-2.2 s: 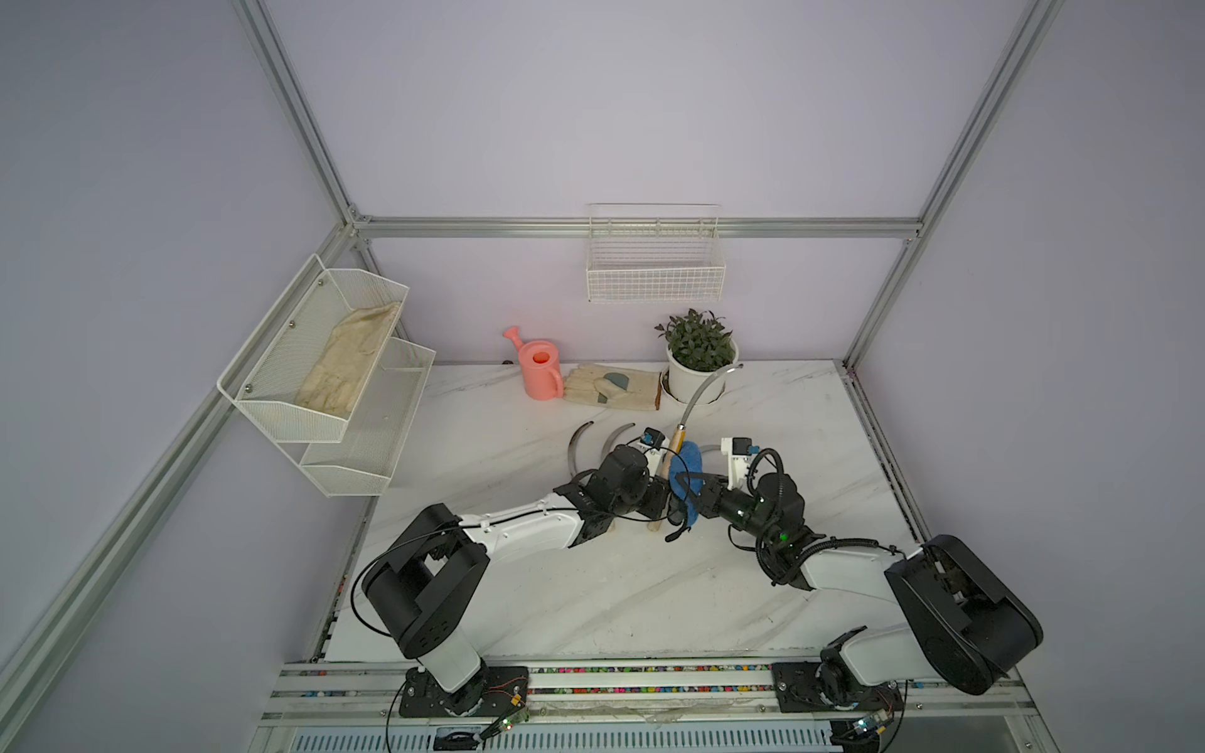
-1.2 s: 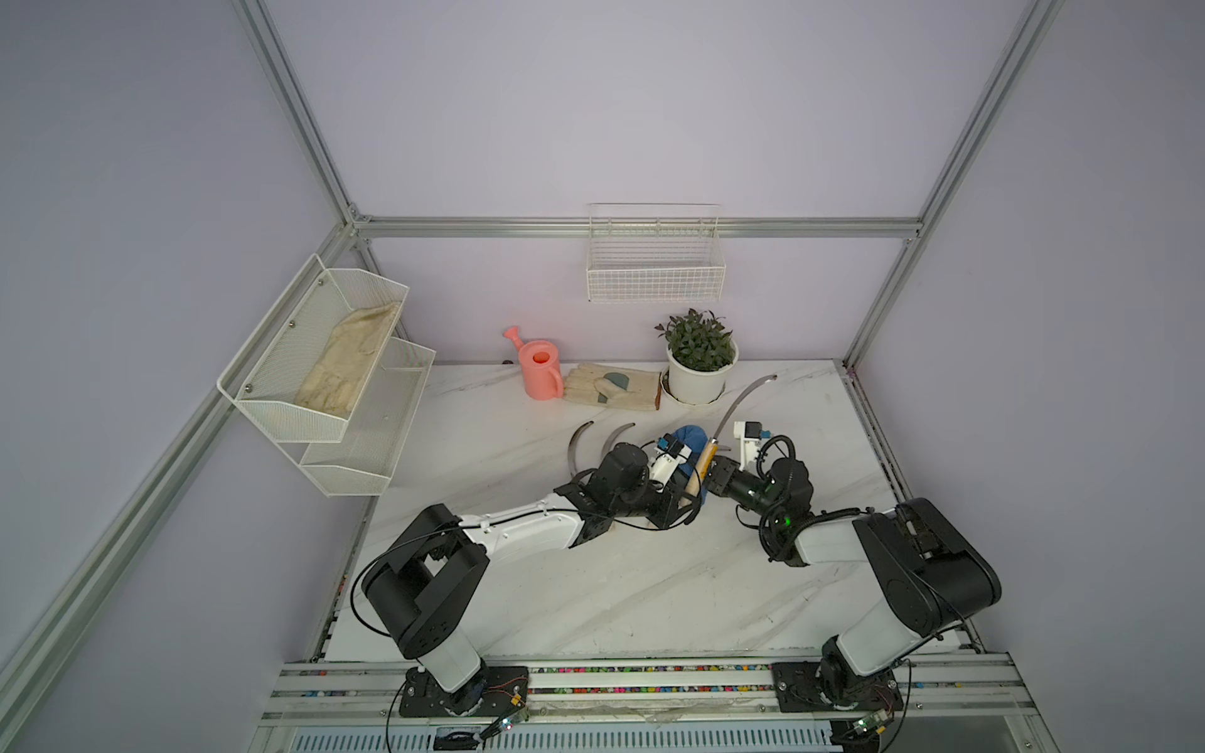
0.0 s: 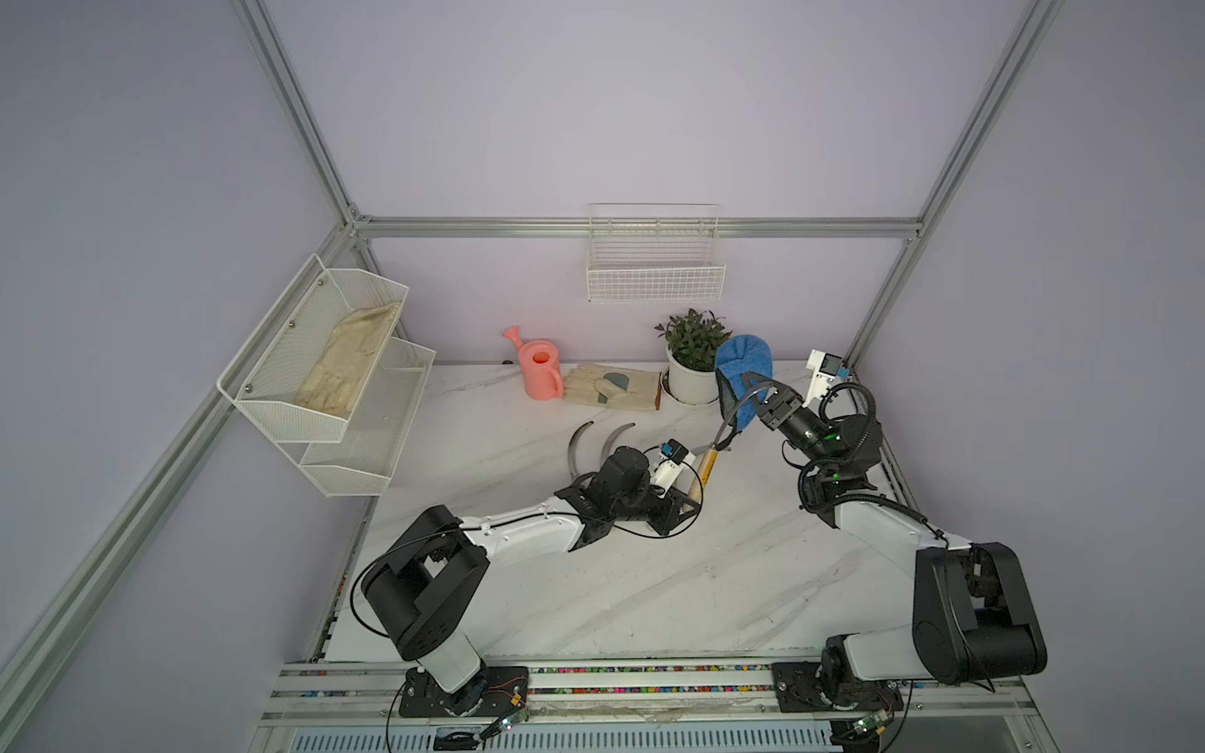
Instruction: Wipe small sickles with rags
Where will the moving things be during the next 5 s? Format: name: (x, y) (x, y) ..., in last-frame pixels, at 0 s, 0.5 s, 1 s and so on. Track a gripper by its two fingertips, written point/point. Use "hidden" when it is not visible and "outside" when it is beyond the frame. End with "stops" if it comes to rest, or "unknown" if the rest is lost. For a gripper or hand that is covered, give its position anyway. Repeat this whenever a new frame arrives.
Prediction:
sickle with orange-banded handle: (725, 433) (719, 433) (712, 431) (708, 432) (704, 433) (703, 431) (693, 433) (712, 433) (749, 437) hidden hidden
blue rag: (744, 380) (703, 432) (700, 429) (705, 425) (715, 416) (742, 395) (704, 442) (775, 447) (796, 470) stops
robot's left gripper: (692, 502)/(698, 507) (687, 504)/(693, 509) (683, 497)/(690, 502) (679, 500)/(686, 505) (677, 496)/(684, 501) (674, 500)/(681, 504) (670, 500)/(677, 504) (672, 492)/(680, 496) (729, 499)/(736, 505) stops
robot's right gripper: (743, 374)/(744, 374) (703, 430)/(704, 430) (728, 386)/(729, 387) (732, 391)/(733, 391) (719, 402)/(720, 403) (744, 390)/(745, 390) (701, 433)/(702, 434) (785, 435)/(788, 437) (804, 464)/(809, 467) (786, 446)/(791, 450) (801, 453)/(805, 458)

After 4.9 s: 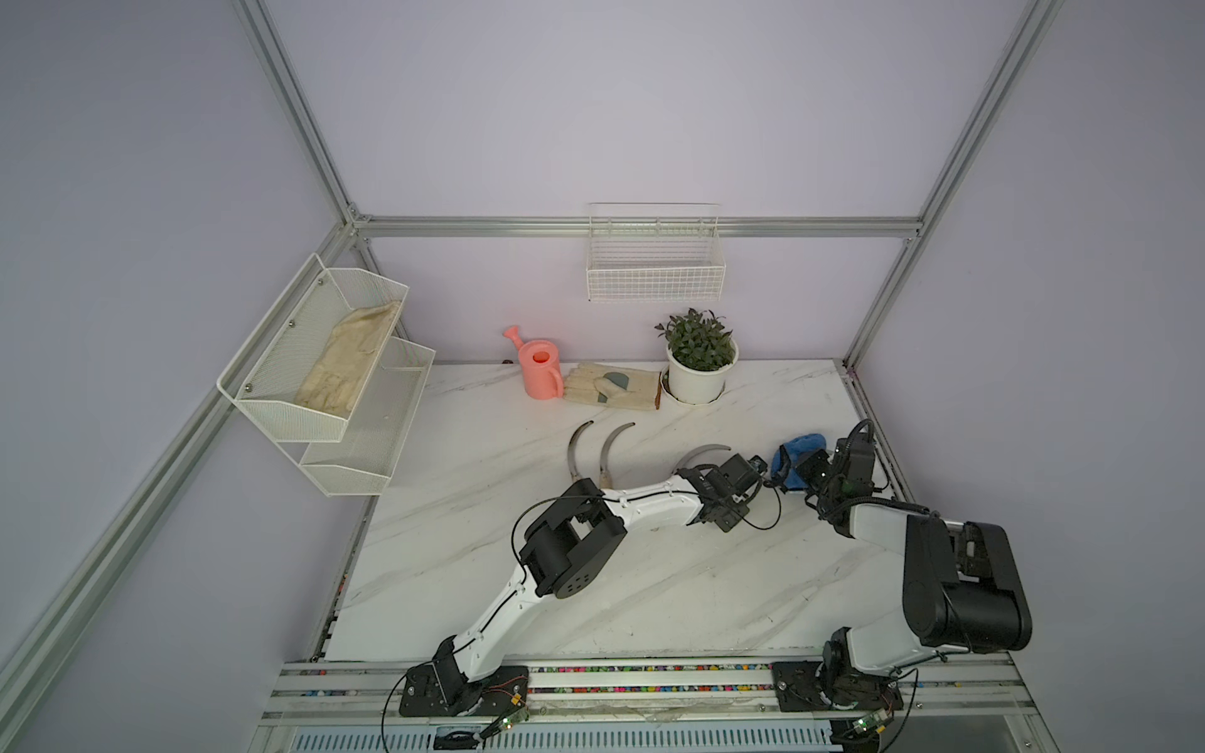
blue rag: (798, 463) (804, 461) (821, 442) (806, 449) (791, 455) (776, 461) (774, 463) (772, 465) (770, 465) (712, 471) (669, 471)
robot's left gripper: (725, 499)/(731, 506) (731, 496)/(748, 514) (723, 468)/(760, 499) (649, 474)/(691, 500) (641, 497)/(680, 521) (645, 506)/(674, 521) (652, 519)/(665, 527) (650, 521)/(664, 530) (654, 521)/(662, 525) (655, 512)/(663, 518) (644, 503)/(651, 510)
robot's right gripper: (804, 455)/(807, 459) (807, 449)/(811, 454) (823, 430)/(827, 435) (821, 438)/(825, 442) (781, 445)/(786, 448) (775, 450)/(780, 453) (773, 455)/(778, 458) (772, 455)/(776, 458) (769, 455)/(773, 458) (706, 461)/(712, 461) (669, 468)/(674, 467)

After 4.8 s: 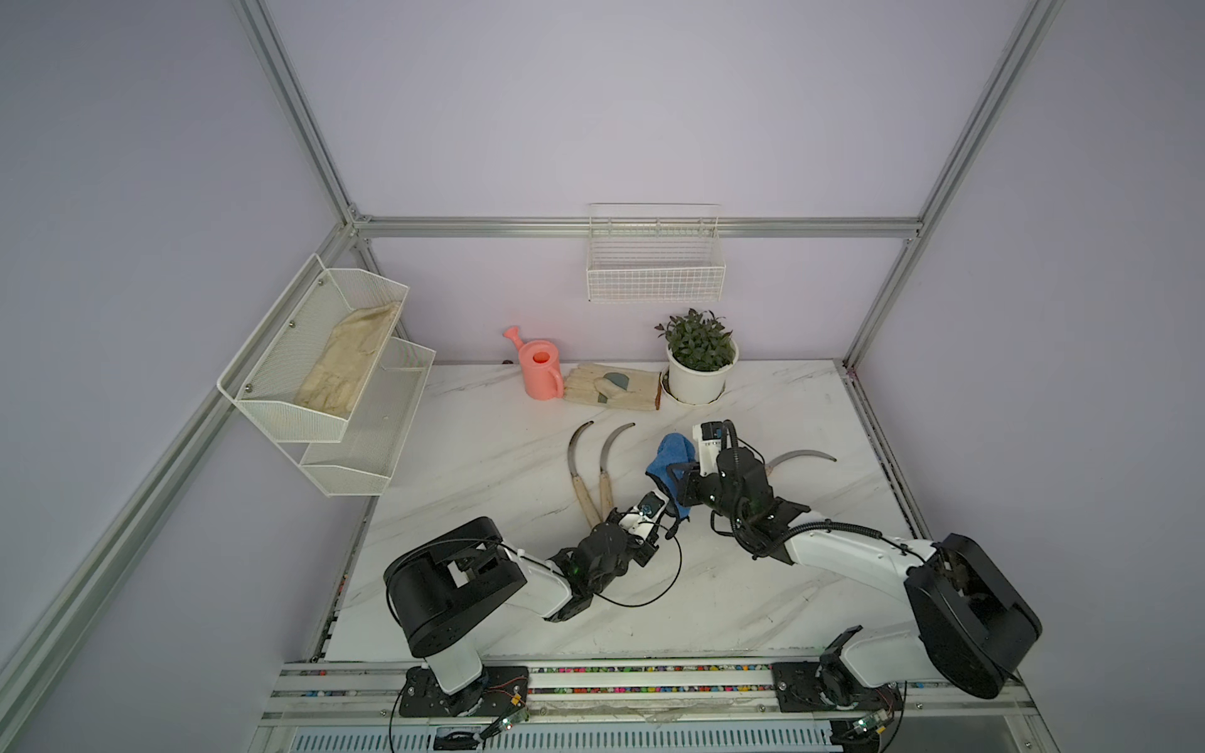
blue rag: (672, 471) (664, 472) (651, 481) (645, 484) (642, 484) (647, 484) (638, 487) (654, 482) (651, 485) (644, 487) (641, 482)
robot's left gripper: (655, 504)/(662, 511) (637, 500)/(645, 507) (629, 497)/(636, 503) stops
robot's right gripper: (670, 466)/(676, 465) (662, 465)/(667, 465) (629, 484)/(633, 482) (647, 475)/(652, 474) (631, 484)/(636, 482) (639, 482)/(644, 481) (631, 487)/(636, 486) (646, 479)/(651, 479) (628, 492)/(633, 490) (652, 479)/(657, 478) (622, 488)/(627, 486)

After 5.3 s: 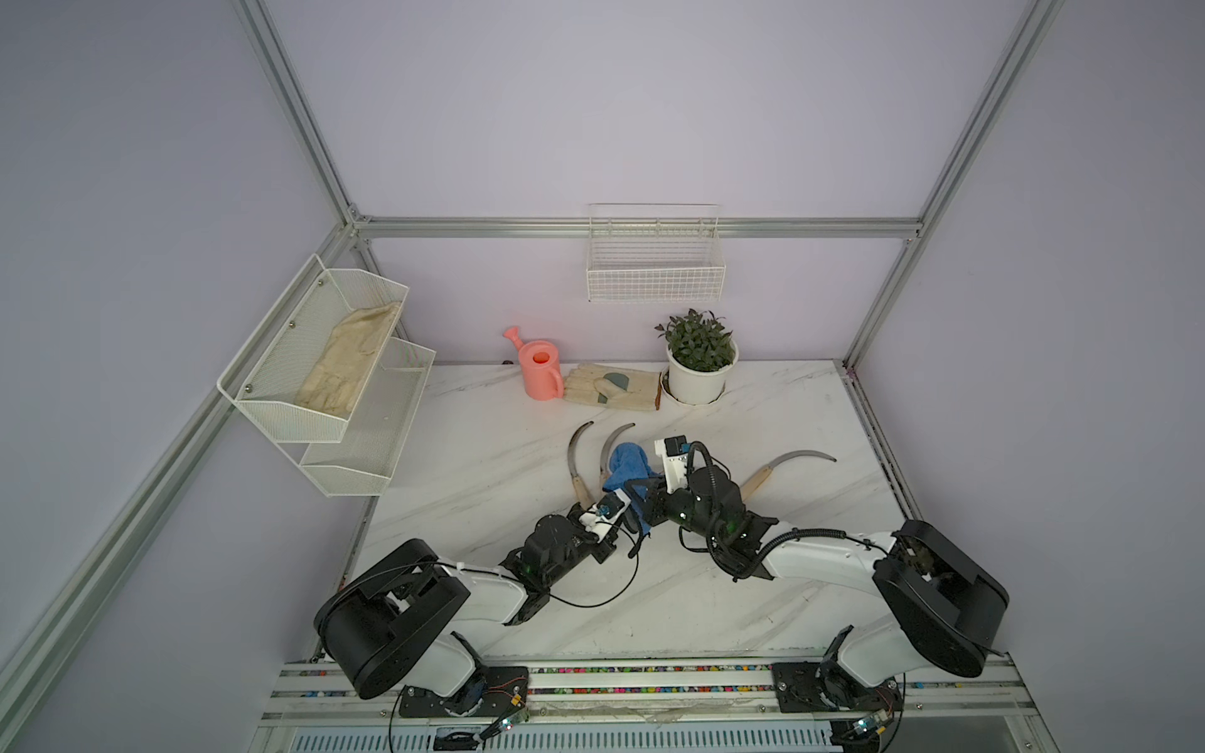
blue rag: (629, 484) (657, 473) (661, 476) (672, 467) (675, 462) (687, 454) (677, 466) (662, 464) (688, 462) (659, 463) (693, 462)
robot's right gripper: (628, 481)/(633, 479) (655, 468)/(659, 468) (649, 469)/(653, 469) (690, 466)/(694, 467) (664, 470)/(668, 469) (702, 439)/(708, 440) (673, 459)/(678, 460) (653, 460)/(658, 460) (695, 455)/(700, 457) (647, 458)/(651, 458) (697, 459)/(702, 460)

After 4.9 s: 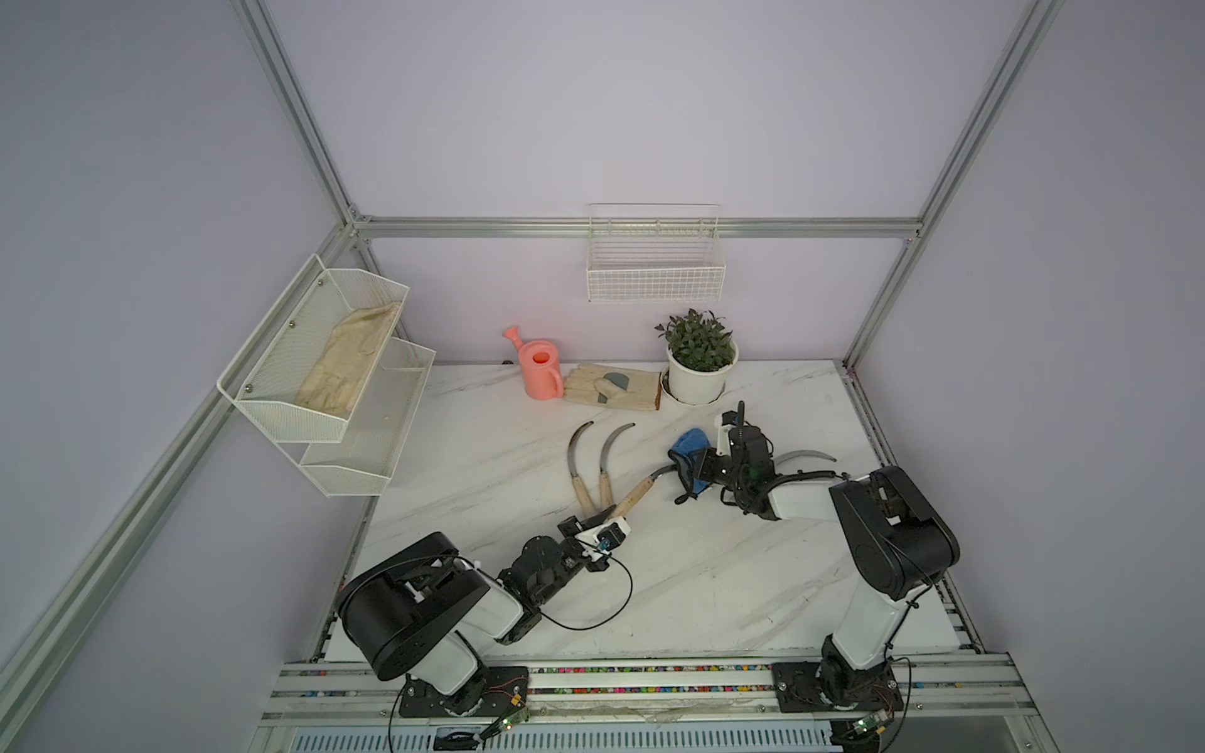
sickle with plain wooden handle: (653, 480) (653, 480) (653, 480) (652, 469) (648, 442) (682, 459) (674, 414) (669, 410) (664, 407) stops
blue rag: (691, 461) (680, 464) (676, 466) (707, 466) (704, 457) (663, 503) (651, 459) (652, 450) (653, 441) stops
robot's left gripper: (617, 509)/(622, 517) (617, 509)/(623, 517) (618, 510)/(623, 518) (607, 502)/(614, 509) (614, 465)/(622, 470) (634, 472)/(641, 475) (642, 465)/(649, 467) (641, 465)/(648, 466) (648, 473)/(655, 473) stops
robot's right gripper: (690, 455)/(695, 456) (673, 457)/(678, 457) (682, 457)/(687, 458) (715, 455)/(720, 456) (706, 449)/(711, 450) (662, 490)/(667, 489) (646, 453)/(652, 453) (647, 447)/(653, 447) (662, 434)/(668, 435) (650, 425)/(656, 425) (648, 431)/(653, 431)

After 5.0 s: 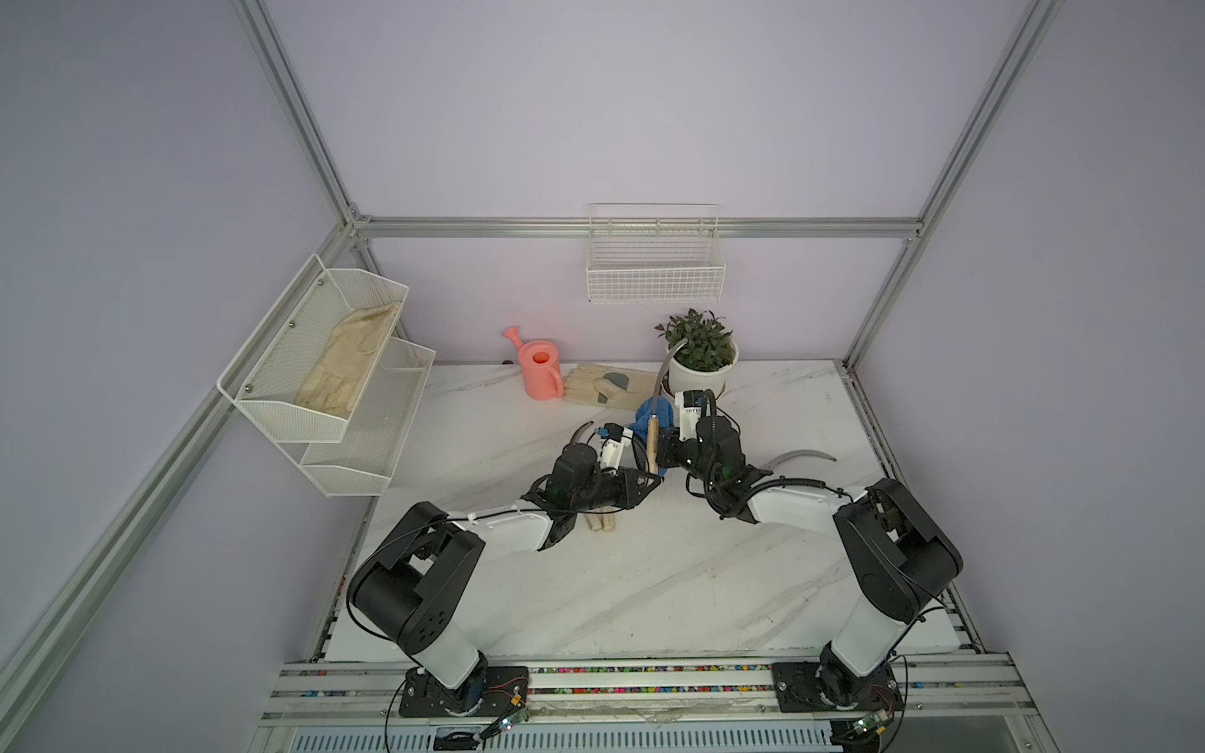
sickle with plain wooden handle: (659, 407) (648, 403) (630, 393) (631, 393) (635, 392) (640, 392) (642, 393) (642, 399) (657, 410) stops
blue rag: (653, 435) (655, 441) (632, 475) (628, 491) (633, 492) (638, 494) (633, 496) (636, 497) (642, 485) (657, 455) (659, 456)
robot's left gripper: (654, 480)/(660, 481) (641, 470)/(645, 470) (625, 457)/(629, 457) (631, 457)/(635, 458) (632, 457)/(636, 457) (638, 455)/(642, 456) (637, 459)/(642, 460) (637, 461)/(642, 462) (642, 479)/(648, 481) (645, 467)/(651, 470) (644, 469)/(651, 471)
robot's right gripper: (648, 431)/(653, 431) (651, 434)/(656, 434) (636, 468)/(640, 467) (621, 482)/(625, 481) (622, 482)/(626, 480) (633, 478)/(638, 477) (623, 485)/(628, 483) (626, 484)/(631, 483) (646, 472)/(649, 472) (655, 446)/(658, 446) (659, 436)/(662, 436)

